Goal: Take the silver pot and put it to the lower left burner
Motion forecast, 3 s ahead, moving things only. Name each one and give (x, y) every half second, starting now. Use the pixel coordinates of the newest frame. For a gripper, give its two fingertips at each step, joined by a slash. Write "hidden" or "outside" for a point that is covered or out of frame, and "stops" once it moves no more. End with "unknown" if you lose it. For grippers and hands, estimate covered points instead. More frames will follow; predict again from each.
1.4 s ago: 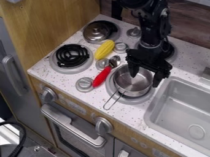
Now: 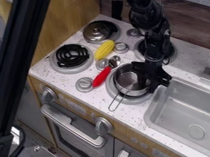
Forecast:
silver pot: (132, 81) (125, 73) (101, 54) (82, 51) (69, 51) stops
black robot gripper: (141, 89)/(151, 93) (138, 83)/(143, 85) (115, 63)/(118, 65) (95, 59)/(98, 61) (82, 59)/(85, 61) (77, 57)/(86, 61) (78, 52)/(94, 57)

